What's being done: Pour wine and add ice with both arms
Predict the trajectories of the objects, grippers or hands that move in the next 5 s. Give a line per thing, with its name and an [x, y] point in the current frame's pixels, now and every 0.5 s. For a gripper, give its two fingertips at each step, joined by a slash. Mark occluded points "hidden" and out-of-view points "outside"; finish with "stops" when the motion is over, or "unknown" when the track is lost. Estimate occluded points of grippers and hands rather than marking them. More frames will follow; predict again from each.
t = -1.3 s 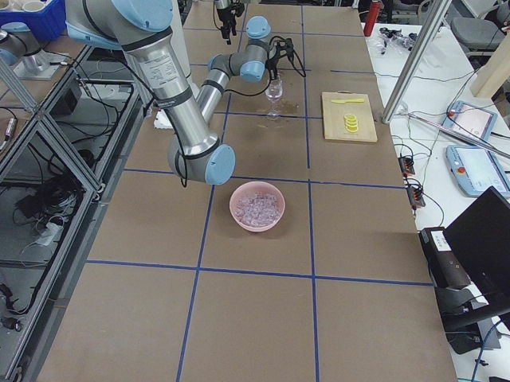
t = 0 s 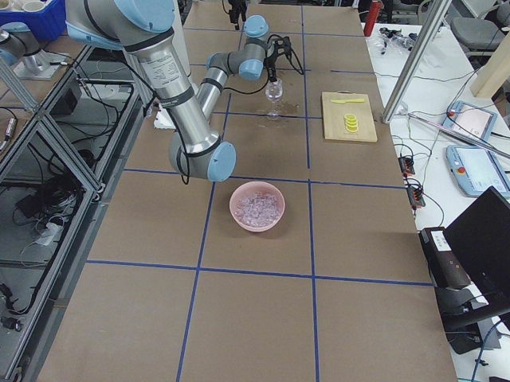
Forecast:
robot's left gripper: [243, 23]/[236, 31] [244, 22]/[237, 29] [252, 13]/[245, 20] outside/[259, 8] outside/[275, 2] outside/[286, 0] outside outside outside stops
robot's right gripper: [273, 68]/[275, 80] [272, 62]/[275, 79] [275, 59]/[276, 77] [286, 73]/[286, 89] [297, 105]/[301, 120] [308, 140]/[316, 156] [316, 177]/[326, 199] [312, 207]/[318, 233] [309, 215]/[314, 243] [306, 219]/[310, 247] [297, 232]/[300, 260]

